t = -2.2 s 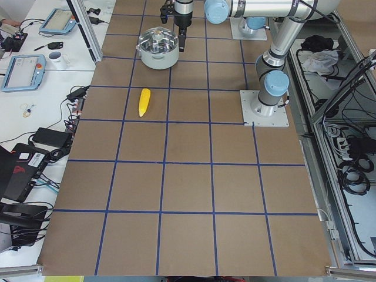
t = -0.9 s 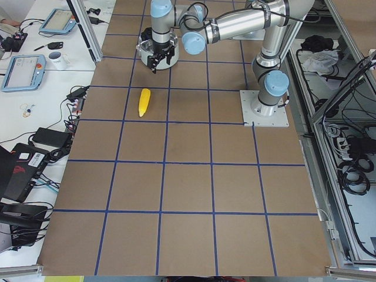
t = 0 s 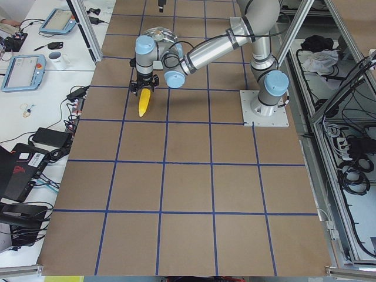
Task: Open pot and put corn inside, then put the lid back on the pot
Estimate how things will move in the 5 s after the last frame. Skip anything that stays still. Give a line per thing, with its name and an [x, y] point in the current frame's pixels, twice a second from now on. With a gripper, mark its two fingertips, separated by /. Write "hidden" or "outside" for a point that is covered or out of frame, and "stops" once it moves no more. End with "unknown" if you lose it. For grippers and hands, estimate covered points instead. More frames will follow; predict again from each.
yellow corn cob: [144, 102] [144, 102] [144, 102] [144, 101] [143, 97] [141, 92] [141, 86] [141, 75] [147, 58] [153, 42] [154, 42]
glass pot lid: [158, 40] [158, 40] [158, 40] [158, 40] [158, 40] [158, 40] [159, 36] [162, 26] hidden hidden hidden
right gripper: [136, 96]/[153, 92] [135, 99]/[153, 95] [135, 102]/[153, 99] [135, 104]/[152, 103] [135, 98]/[149, 97] [135, 93]/[147, 92] [136, 85]/[146, 85] [137, 74]/[147, 74] [143, 56]/[153, 57] [149, 40]/[158, 42] [150, 40]/[160, 41]
left gripper: [161, 12]/[162, 5] [159, 21]/[160, 13] [157, 30]/[159, 22] [155, 38]/[157, 31] [155, 38]/[157, 31] [156, 37]/[157, 32] [157, 33]/[158, 29] [160, 23]/[161, 18] outside outside outside

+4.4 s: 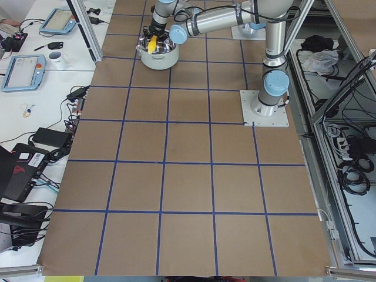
right gripper: [149, 40]/[158, 42] [150, 40]/[160, 41] [152, 39]/[161, 41] [150, 40]/[163, 43] [150, 38]/[166, 40] [153, 32]/[169, 30] [154, 39]/[167, 32] [156, 50]/[164, 41] [159, 59]/[163, 49] [162, 60]/[164, 50] [164, 59]/[165, 49]

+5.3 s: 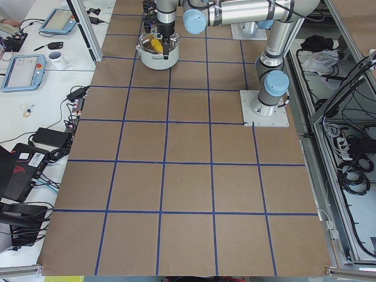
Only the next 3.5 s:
right gripper: [166, 59]/[166, 49] [166, 59]/[166, 49] [166, 59]/[166, 49] [166, 59]/[166, 49] [166, 59]/[166, 49] [167, 58]/[167, 48] [170, 55]/[170, 46] [173, 52]/[173, 43]
left gripper: [156, 35]/[157, 31] [156, 36]/[157, 32] [156, 37]/[157, 32] [155, 38]/[157, 30] [156, 30]/[158, 22] [157, 24]/[159, 16] outside outside

